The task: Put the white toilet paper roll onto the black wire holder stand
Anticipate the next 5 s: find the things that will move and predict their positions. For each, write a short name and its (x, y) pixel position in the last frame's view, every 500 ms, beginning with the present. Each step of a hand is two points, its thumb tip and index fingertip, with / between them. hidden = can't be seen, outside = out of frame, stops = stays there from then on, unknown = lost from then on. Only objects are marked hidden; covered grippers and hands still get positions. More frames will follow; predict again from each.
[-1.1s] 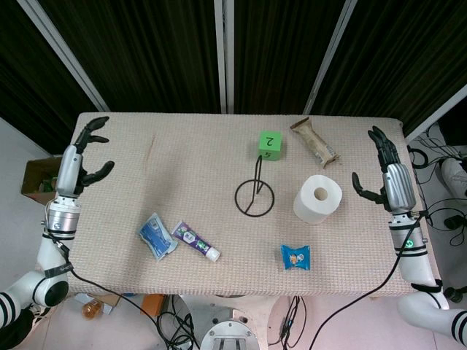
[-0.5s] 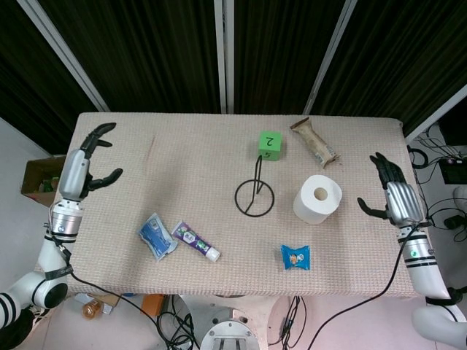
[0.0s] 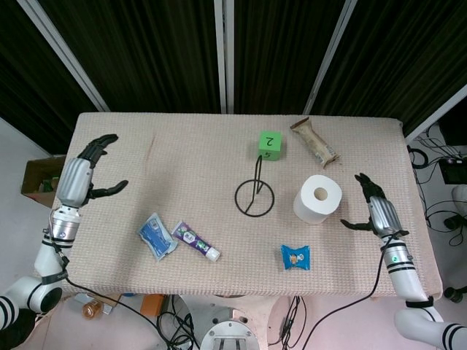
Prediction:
white toilet paper roll: (317, 199) (316, 199) (312, 199) (312, 201) (320, 192) (326, 174) (299, 153) (266, 147) (260, 151) (262, 161) (262, 171)
left robot hand: (127, 182)/(117, 136) (124, 184)/(113, 138) (124, 186)/(112, 139) (121, 186)/(109, 139) (117, 187)/(105, 140) (112, 188)/(100, 141) (110, 189)/(98, 142) (109, 190)/(96, 145) (109, 190)/(97, 146) stops
right robot hand: (341, 220)/(355, 176) (324, 216)/(343, 174) (315, 215)/(333, 174) (311, 220)/(325, 178) (318, 212)/(335, 172) (323, 199)/(345, 153) (297, 181)/(320, 126) (265, 172)/(284, 119) (258, 173)/(277, 125) (260, 180)/(278, 135) (261, 189)/(276, 147)

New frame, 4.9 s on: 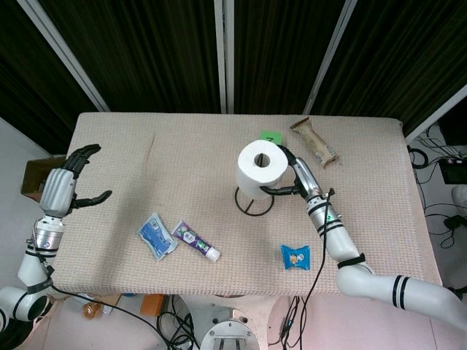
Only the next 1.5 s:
white toilet paper roll: (261, 169) (263, 181) (257, 191) (255, 191)
left robot hand: (111, 192)/(100, 147) (110, 192)/(99, 147) (107, 193)/(95, 149) (101, 202)/(88, 157)
right robot hand: (260, 187)/(276, 145) (265, 194)/(278, 154) (276, 202)/(287, 157) (313, 213)/(322, 164)

